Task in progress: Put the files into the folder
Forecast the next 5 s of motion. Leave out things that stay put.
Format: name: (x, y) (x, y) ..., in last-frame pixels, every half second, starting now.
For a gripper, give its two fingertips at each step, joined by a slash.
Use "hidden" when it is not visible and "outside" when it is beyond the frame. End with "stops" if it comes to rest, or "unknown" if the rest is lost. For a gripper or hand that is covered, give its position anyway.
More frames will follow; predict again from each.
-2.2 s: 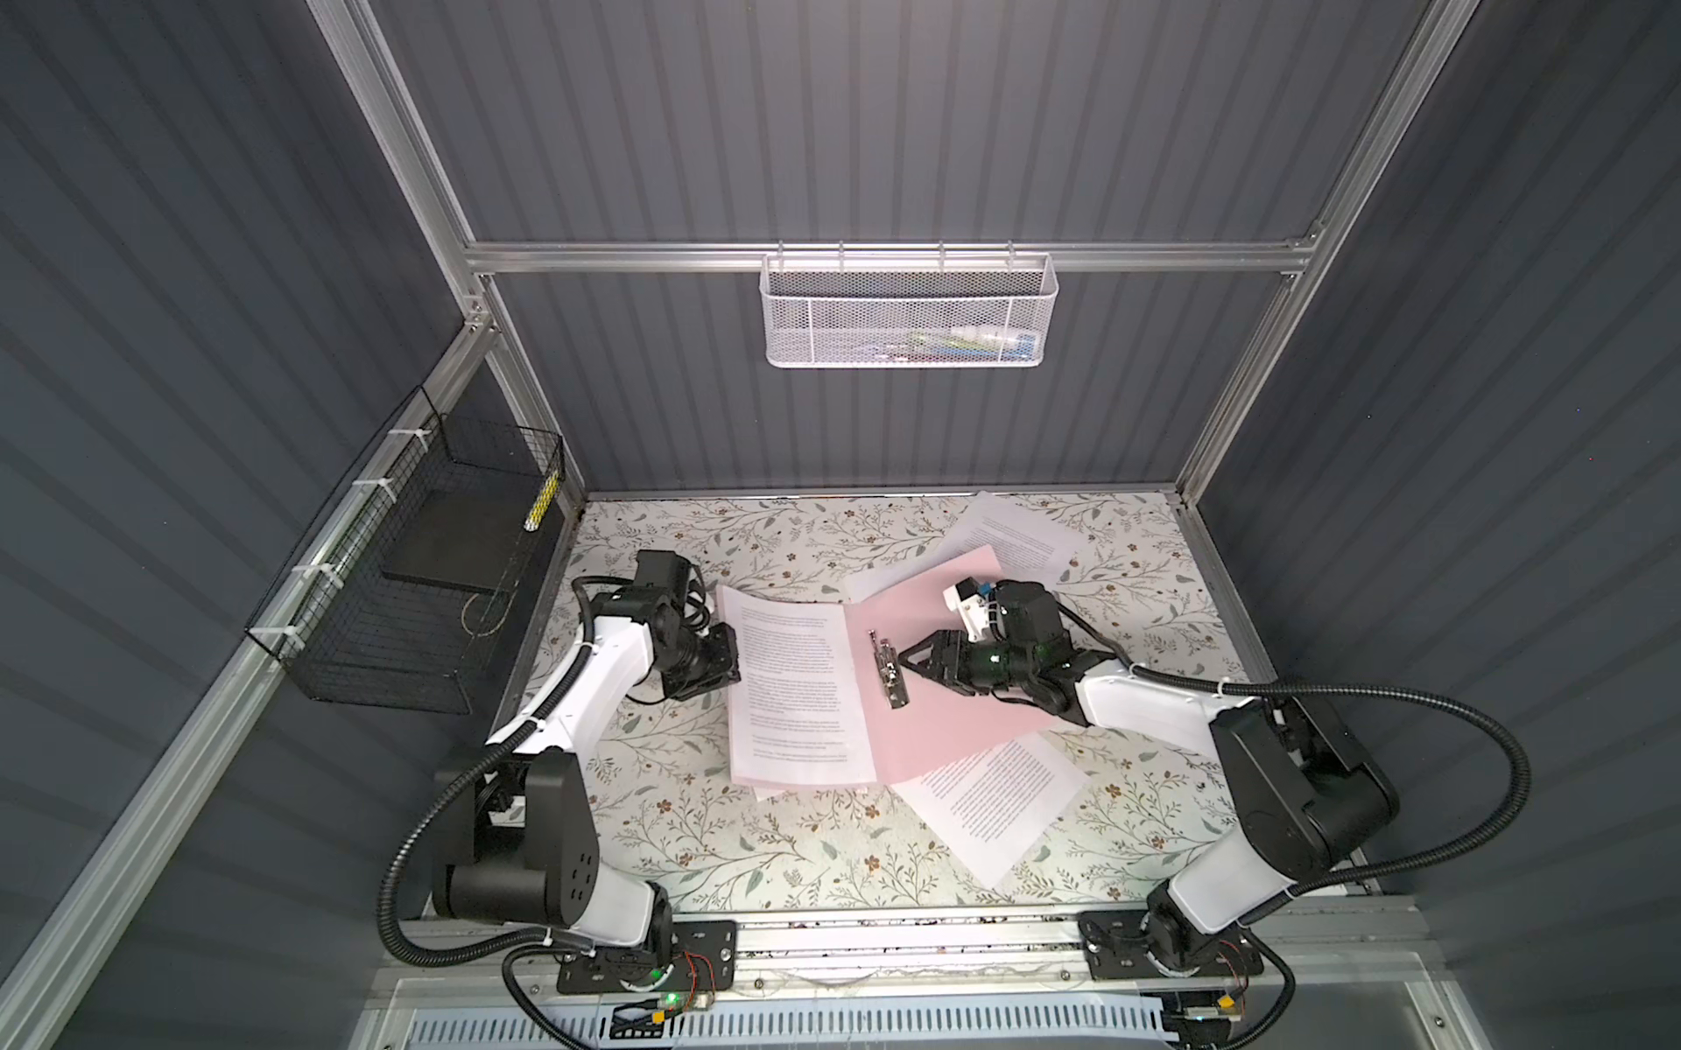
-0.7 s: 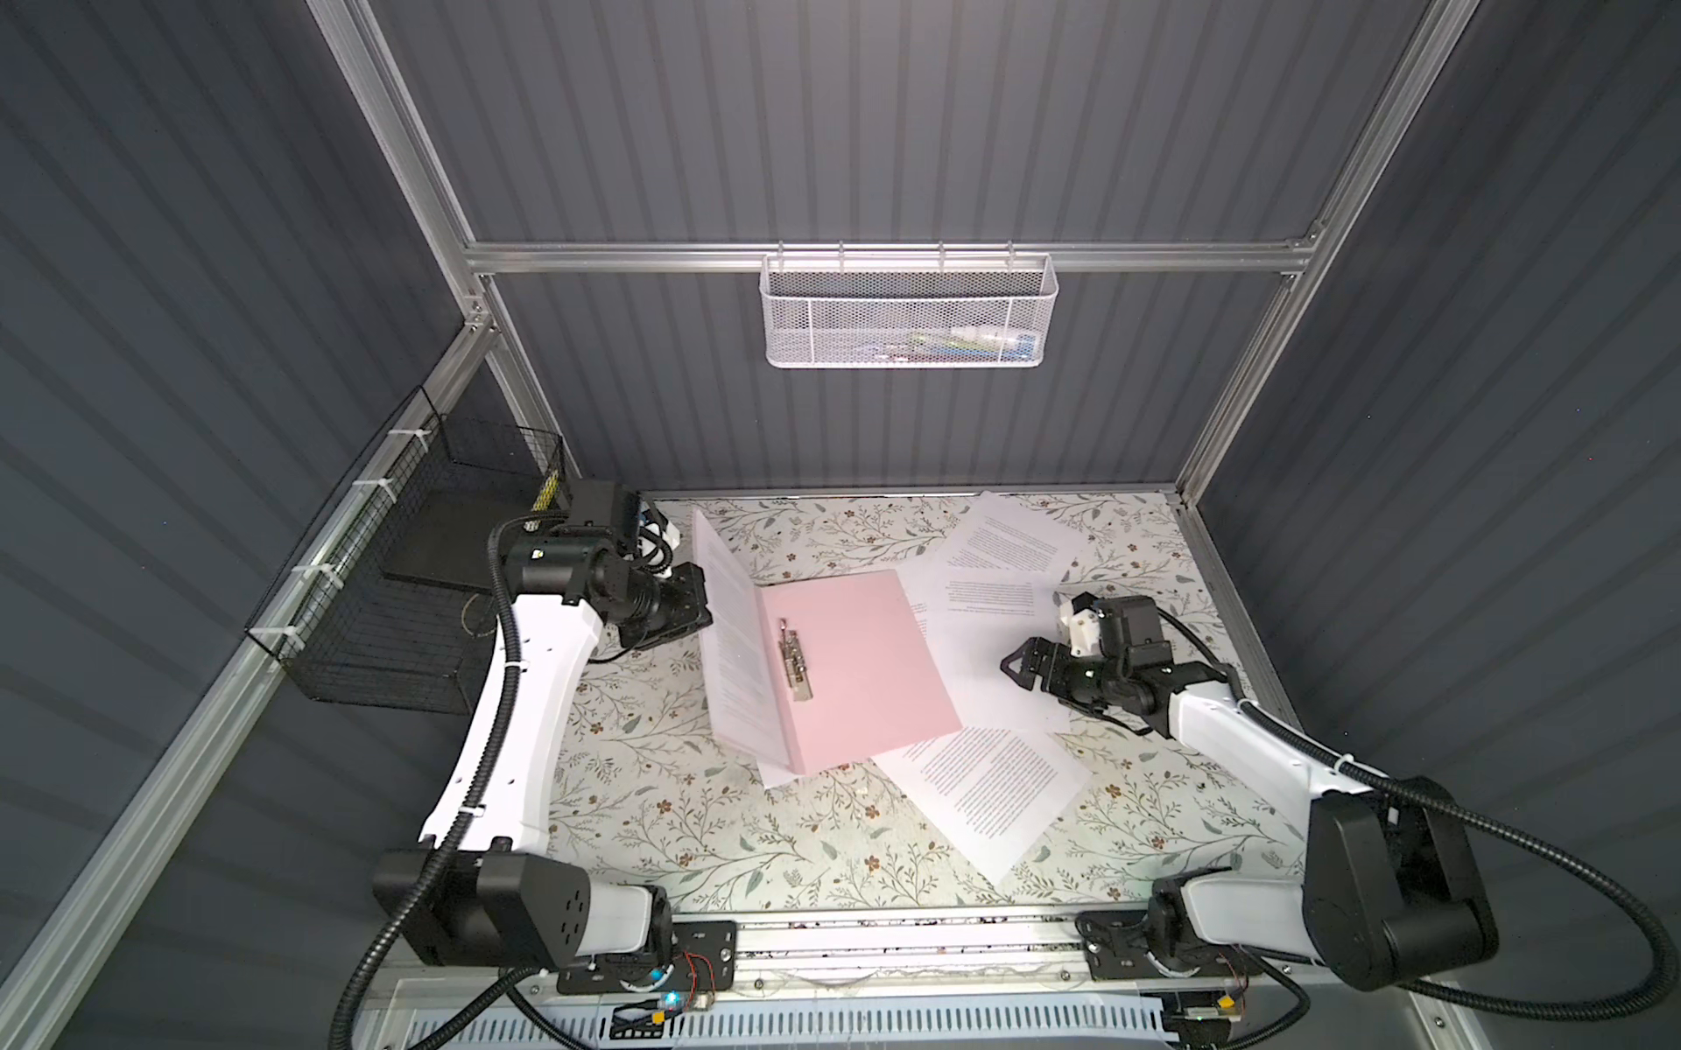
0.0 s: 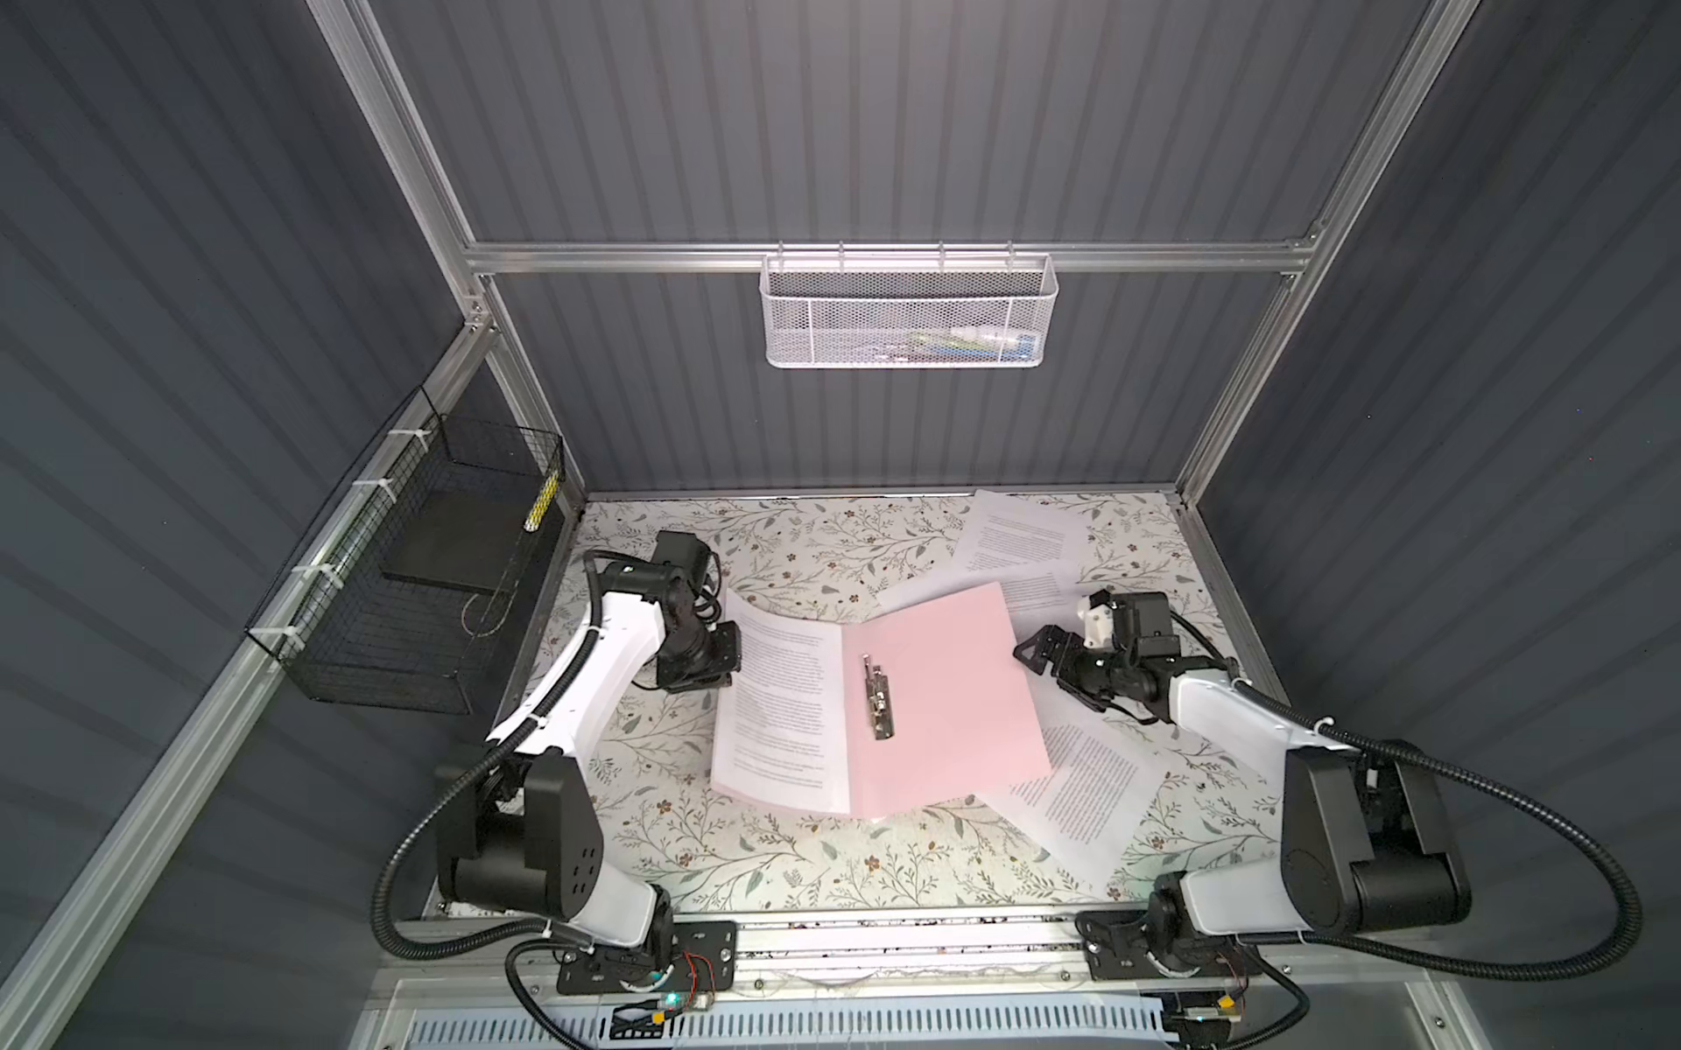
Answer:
pink folder: (875, 703) (898, 691) (869, 663) (821, 639) (793, 637) (766, 660) (808, 687) (845, 668) (834, 654) (793, 670) (775, 680)
printed paper sheet: (783, 706) (806, 688) (781, 656) (735, 624) (708, 622) (679, 654) (719, 692) (758, 670) (750, 652) (704, 666) (687, 683)
printed paper sheet: (1066, 782) (1086, 777) (1050, 769) (999, 756) (995, 756) (998, 756) (1004, 756) (1029, 759) (1048, 761) stops
robot's left gripper: (730, 682)/(731, 682) (756, 661)/(757, 661) (764, 609)/(765, 609) (683, 604)/(684, 604) (673, 578)/(674, 577) (623, 635)/(625, 635) (665, 664)/(666, 664) (761, 660)/(762, 660) (688, 626)/(689, 626) (639, 665)/(669, 642) (592, 609)/(655, 565)
robot's right gripper: (1015, 652)/(1057, 679) (1021, 646)/(1058, 670) (1013, 650)/(1015, 651) (939, 636)/(940, 636) (925, 616)/(927, 617) (861, 652)/(863, 652) (932, 659)/(933, 660) (1022, 646)/(1023, 646) (952, 631)/(953, 632) (920, 653)/(923, 654) (928, 643)/(958, 660)

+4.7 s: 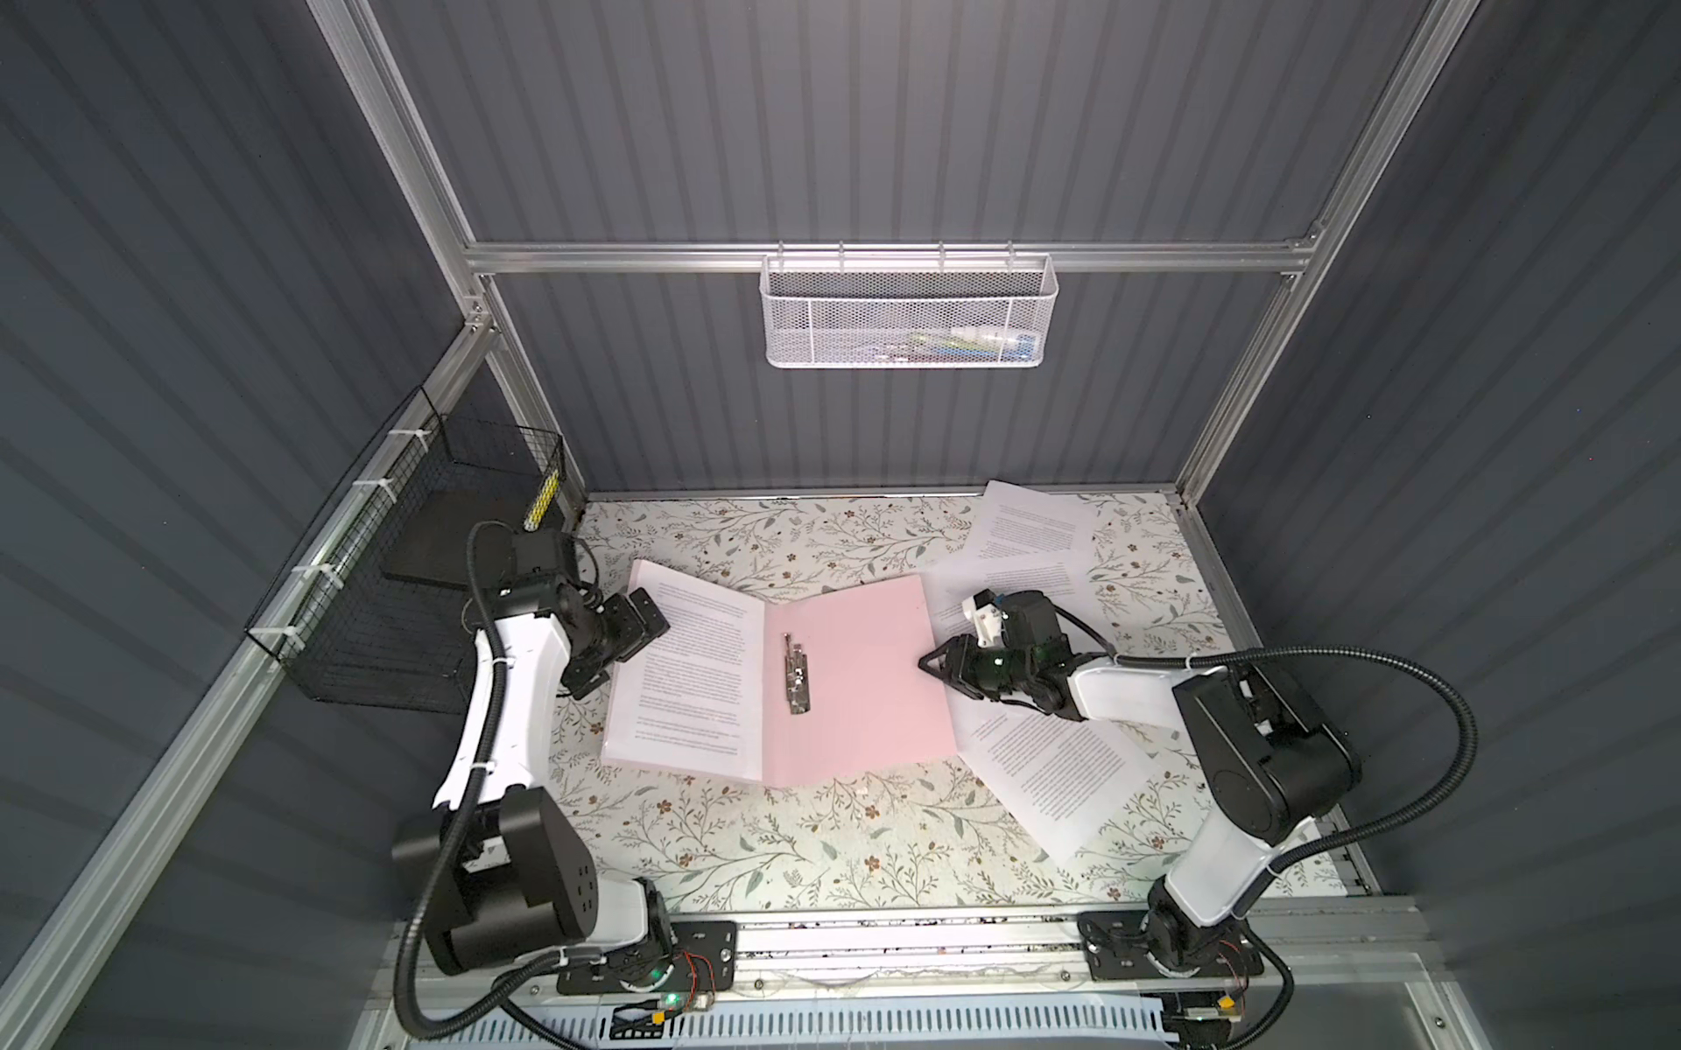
printed paper sheet: (1040, 648) (1040, 648) (1045, 648) (1056, 651) (1048, 653) (1035, 656) (1028, 658) (1022, 661) (1007, 655) stops
printed paper sheet: (1048, 761) (1048, 761) (1048, 761) (1050, 761) (1038, 764) (1022, 768) (1012, 773) stops
robot's left gripper: (607, 672)/(663, 627) (673, 590)/(739, 560) (883, 646)/(944, 642) (952, 654)/(1006, 646) (1009, 659)/(1059, 651) (1003, 666)/(1056, 661) (986, 672)/(1040, 678) stops
robot's right gripper: (919, 663)/(932, 671) (948, 630)/(988, 651) (1069, 625)/(1112, 661) (1096, 625)/(1137, 669) (1092, 624)/(1128, 669) (1072, 653)/(1105, 701) (1082, 572)/(1124, 610) (1045, 583)/(1090, 613) (1031, 616)/(1065, 658) (1029, 600)/(1040, 644) (1026, 582)/(1040, 624)

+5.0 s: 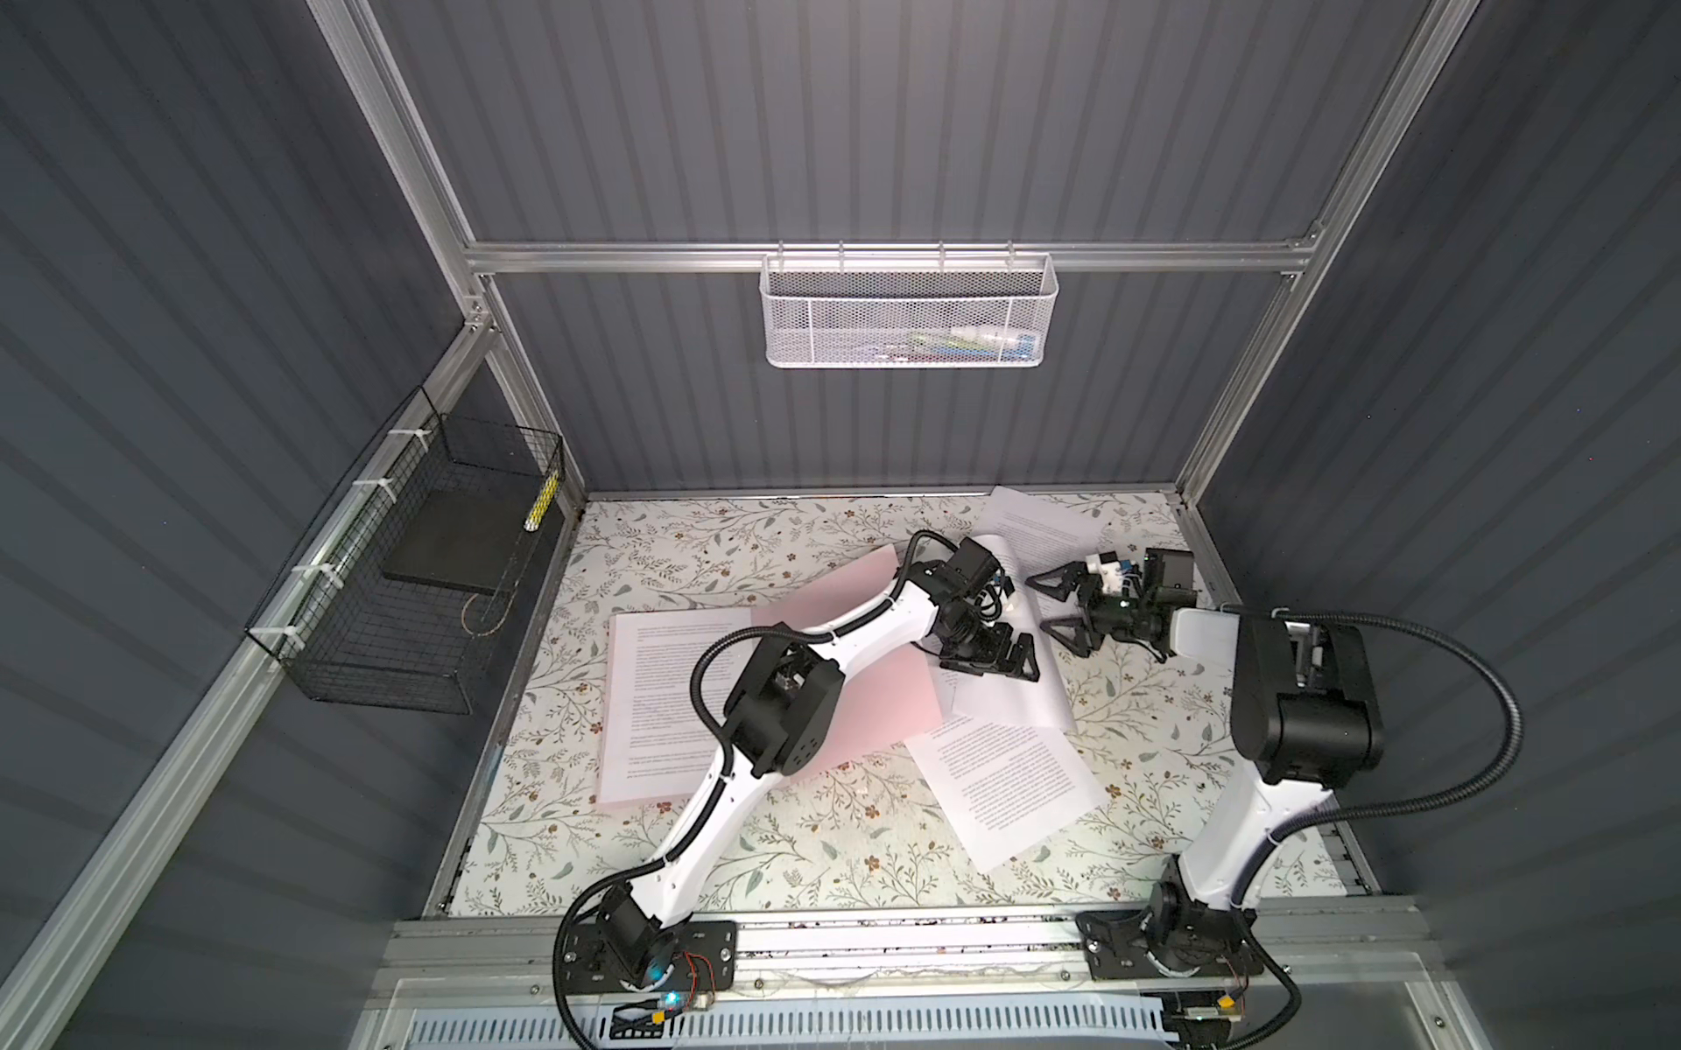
printed paper sheet: (1001, 643) (1015, 653) (1024, 659) (1024, 659) (1024, 657) (1020, 650) (1017, 648) (1019, 638) (1067, 616) (987, 538) (861, 566)
robot's left gripper: (986, 675)/(1038, 681) (985, 674)/(1035, 682) (986, 675)/(1035, 688) (986, 675)/(1036, 688) (986, 675)/(1036, 688) (986, 675)/(1035, 686) (986, 675)/(1035, 685) (987, 673)/(1037, 681) (1032, 573)/(1083, 577) (802, 618)/(860, 601) (709, 599)/(773, 582)
robot's right gripper: (1026, 582)/(1040, 624) (1055, 619)/(1092, 660) (1073, 578)/(1119, 610) (1048, 572)/(1096, 596) (1027, 602)/(1070, 633) (1032, 615)/(1059, 652) (1056, 625)/(1069, 643) (1064, 641)/(1065, 643) (1083, 610)/(1084, 612) (990, 521)/(992, 522) (857, 560)/(859, 561)

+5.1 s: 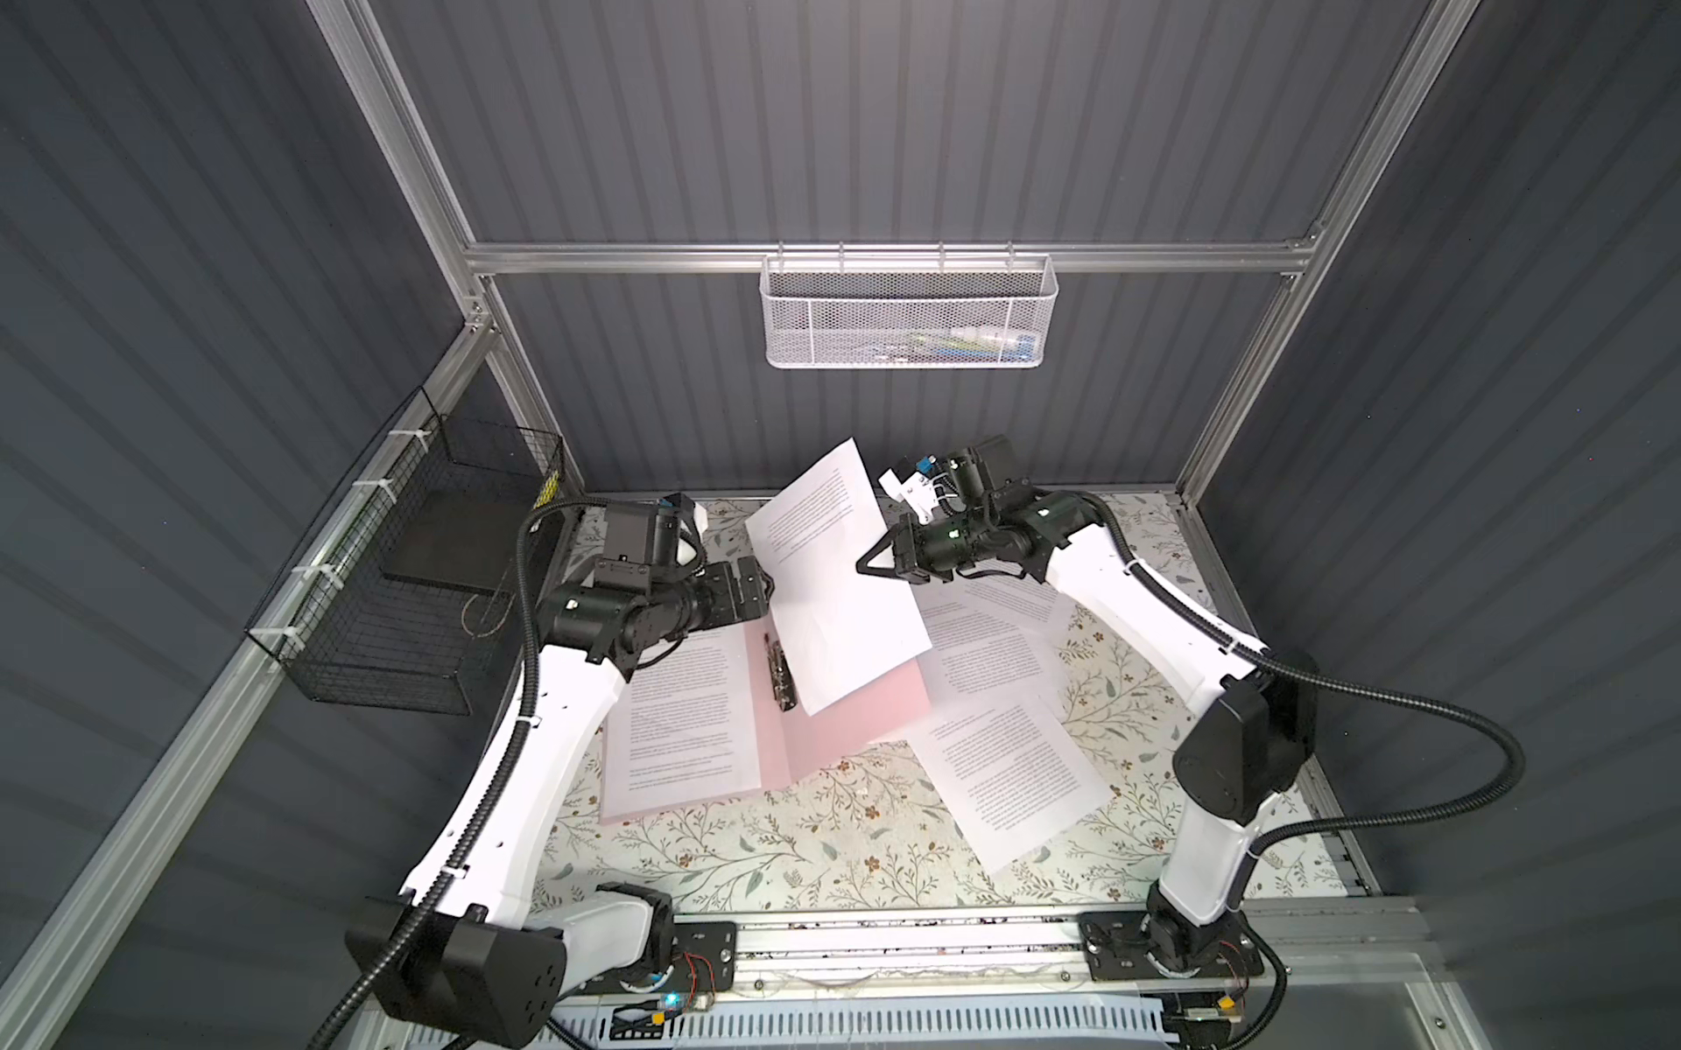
printed paper sheet: (835, 577) (842, 658) stops
robot's left gripper: (704, 600)/(771, 585) (693, 605)/(763, 594) (696, 608)/(764, 598) (698, 611)/(767, 600) (703, 611)/(771, 600) (707, 614)/(773, 603) (708, 615)/(774, 604) (708, 616)/(775, 605) (717, 616)/(782, 605) (812, 638)/(872, 639) (972, 742)/(1040, 774)
robot's right gripper: (856, 569)/(857, 569) (866, 645)/(868, 645) (881, 639)/(883, 640) (883, 646)/(885, 647) (879, 649)/(881, 649) (877, 651)/(879, 651) (872, 653)/(873, 654) (866, 653)/(878, 655) (870, 643)/(903, 646) (955, 629)/(1004, 640) (1057, 660)/(1108, 693)

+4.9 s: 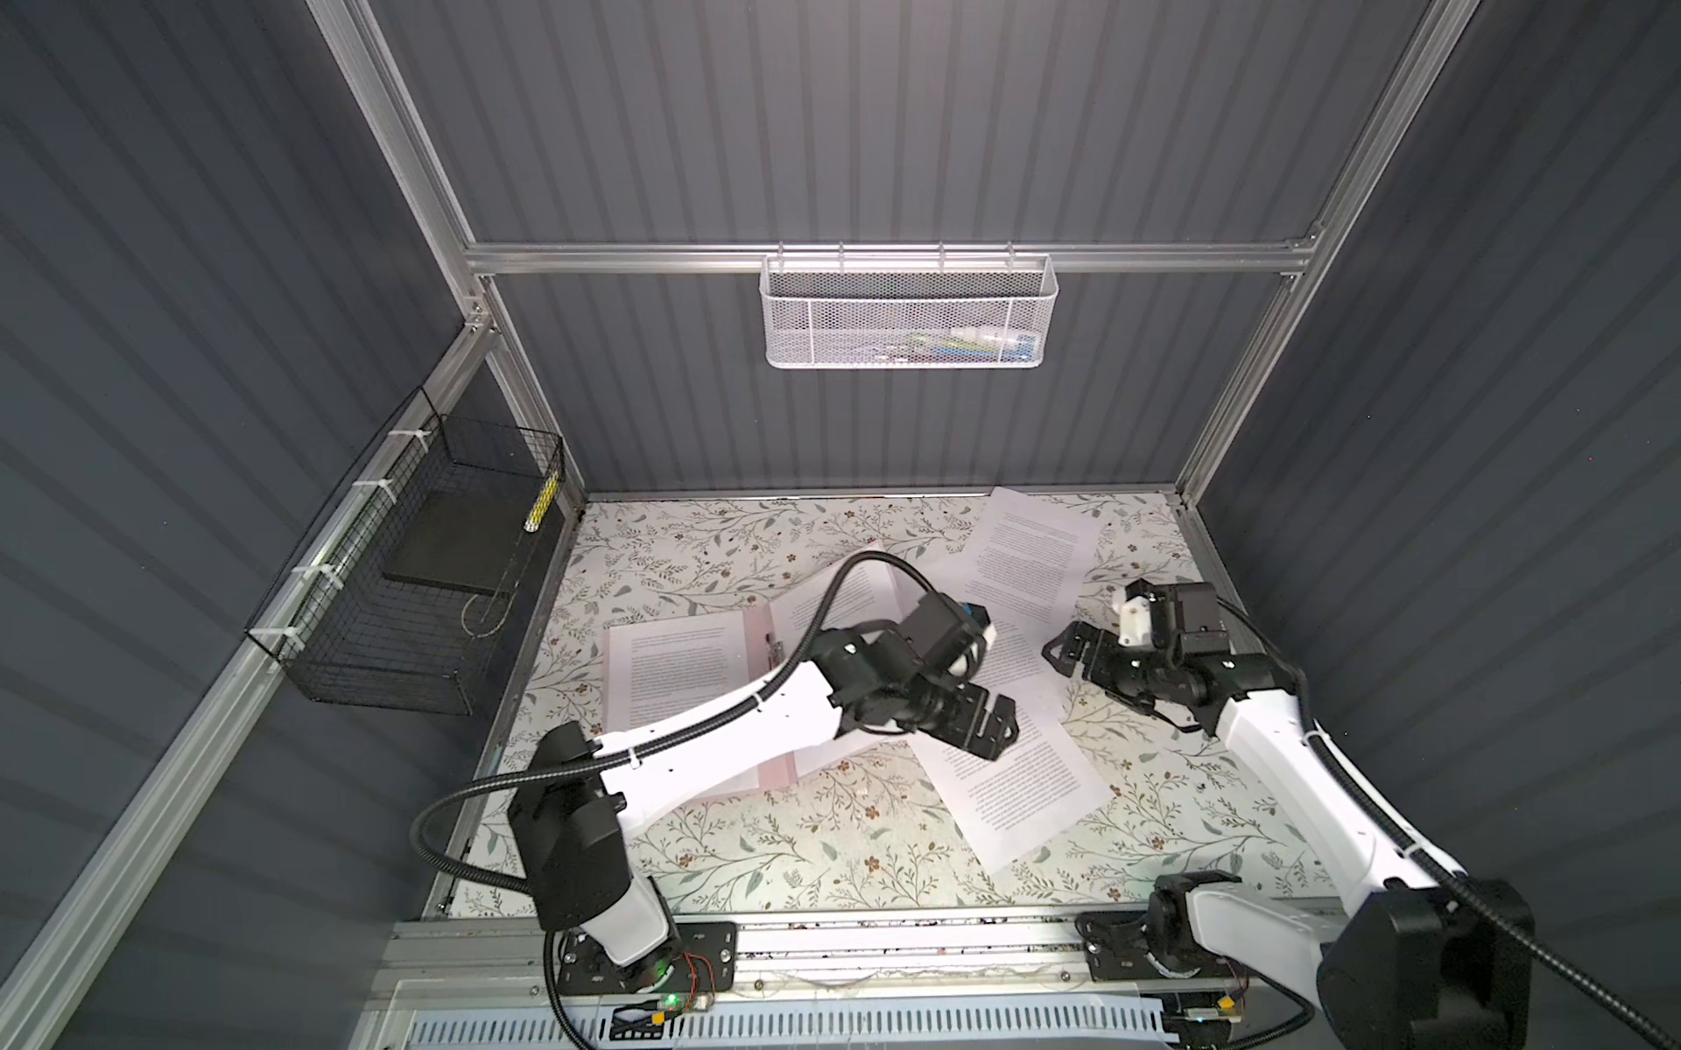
printed paper sheet: (1006, 774) (1006, 774) (1008, 773) (1011, 772) (1006, 769) (995, 761) (995, 761) (995, 757) (1039, 720) (1068, 680) (1059, 614)
robot's left gripper: (949, 711)/(1016, 738) (1005, 819)/(1072, 866) (984, 830)/(1047, 878) (978, 819)/(1038, 863) (975, 815)/(1032, 860) (975, 814)/(1031, 860) (974, 816)/(1029, 863) (973, 819)/(1028, 866) (1005, 803)/(1062, 847) (1028, 739)/(1088, 788) (910, 637)/(979, 672)
robot's right gripper: (1044, 650)/(1097, 678) (1083, 682)/(1125, 726) (1081, 706)/(1118, 754) (1085, 729)/(1124, 785) (1055, 720)/(1100, 772) (1014, 715)/(1047, 759) (1021, 723)/(1044, 761) (1010, 745)/(1016, 754) (1058, 712)/(1059, 714) (1086, 653)/(1088, 654) (1051, 585)/(1053, 584)

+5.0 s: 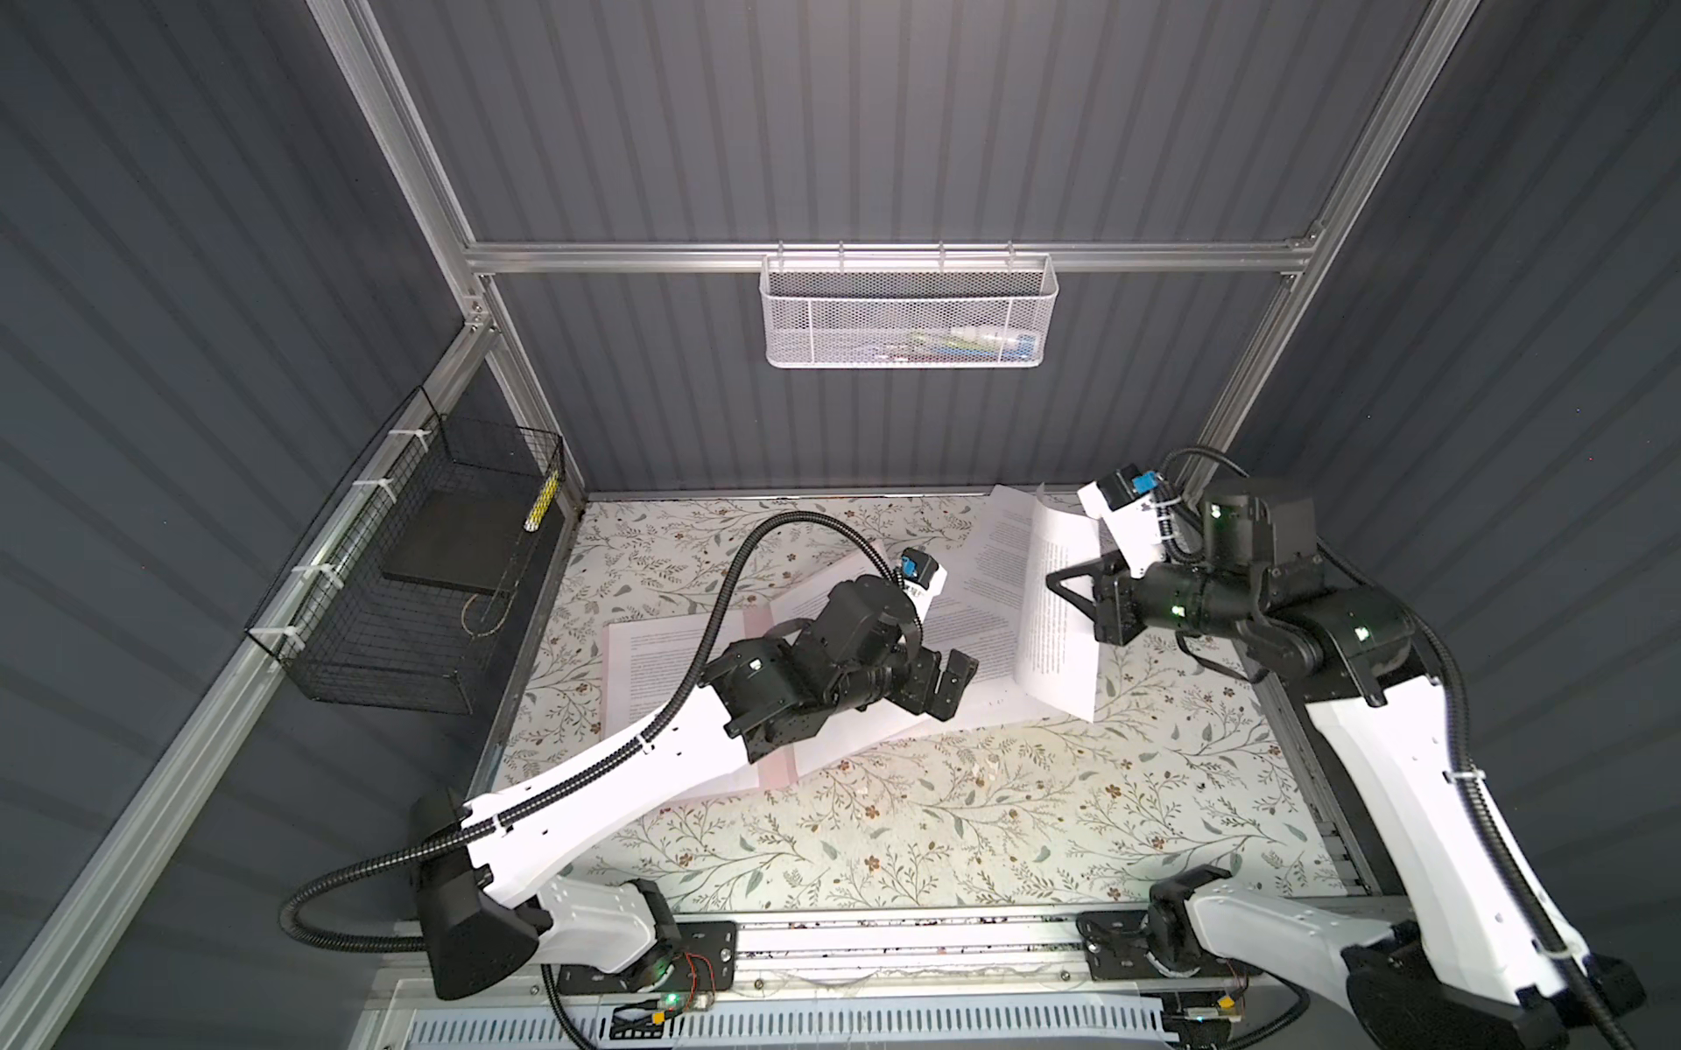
printed paper sheet: (1059, 609) (1024, 595) (1018, 606) (1015, 618) (992, 598) (968, 578) (940, 577) (905, 598) (880, 616) stops
robot's left gripper: (907, 635)/(977, 669) (889, 607)/(945, 672) (966, 514)/(990, 584) (991, 574)/(995, 609) (996, 588)/(997, 589) (964, 555)/(965, 556) (924, 534)/(925, 534) (859, 552)/(860, 552) (849, 575)/(849, 575) stops
robot's right gripper: (1046, 582)/(1048, 580) (1044, 577)/(1045, 575) (1059, 589)/(1060, 586) (1056, 592)/(1057, 589) (1053, 595)/(1055, 589) (1090, 533)/(1167, 499) (1087, 558)/(1145, 565) (1020, 598)/(1054, 615) (953, 607)/(976, 626) (919, 608)/(931, 628) (918, 598)/(921, 610)

